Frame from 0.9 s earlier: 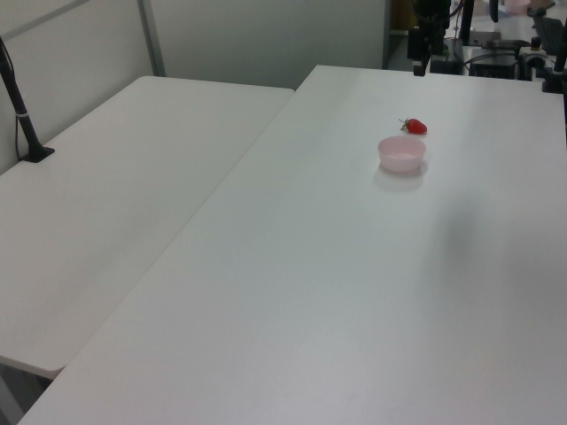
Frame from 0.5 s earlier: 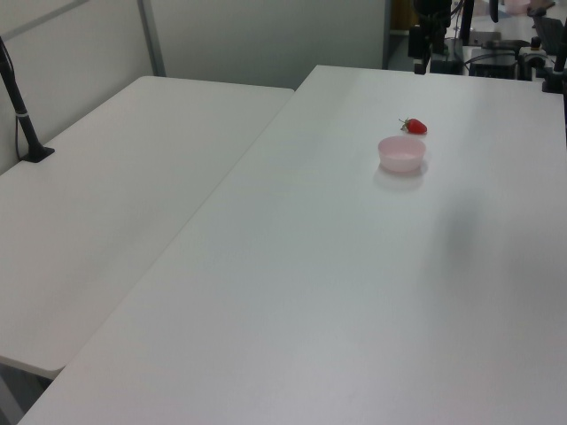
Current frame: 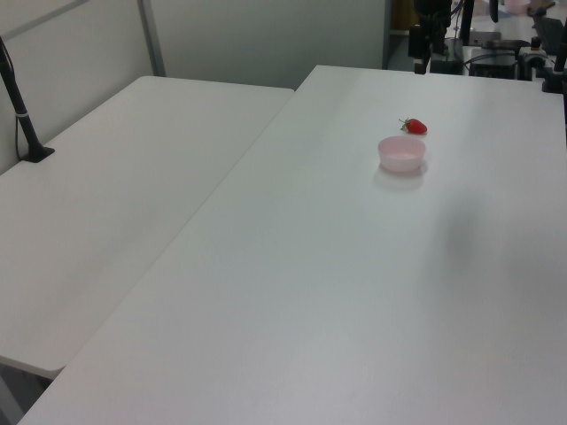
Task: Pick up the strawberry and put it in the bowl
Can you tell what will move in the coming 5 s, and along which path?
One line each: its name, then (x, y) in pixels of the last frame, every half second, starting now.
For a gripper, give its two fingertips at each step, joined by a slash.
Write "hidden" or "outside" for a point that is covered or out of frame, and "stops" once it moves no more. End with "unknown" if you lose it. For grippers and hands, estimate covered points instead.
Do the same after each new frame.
gripper: (439, 54)/(422, 74) (442, 51)/(427, 70) (442, 50)/(428, 68) (436, 62)/(422, 78) (425, 103)/(410, 117) (413, 128)/(402, 139) (410, 116)/(403, 122) (413, 111)/(403, 122) (422, 123)/(416, 134) (413, 128)/(409, 137) (410, 114)/(406, 122)

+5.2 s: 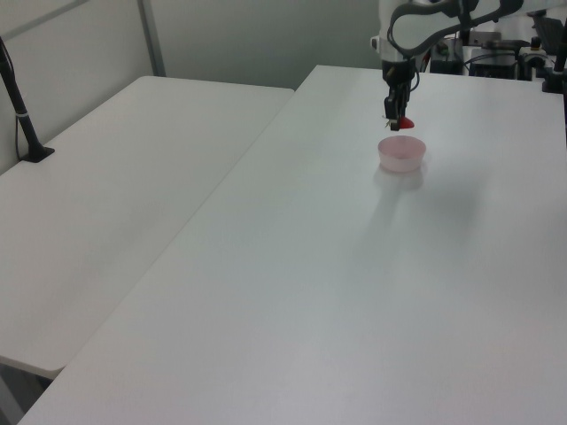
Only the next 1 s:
red strawberry: (401, 123) (400, 158) (400, 158)
gripper: (401, 123)/(396, 131) (406, 111)/(397, 127) (417, 73)/(403, 91)

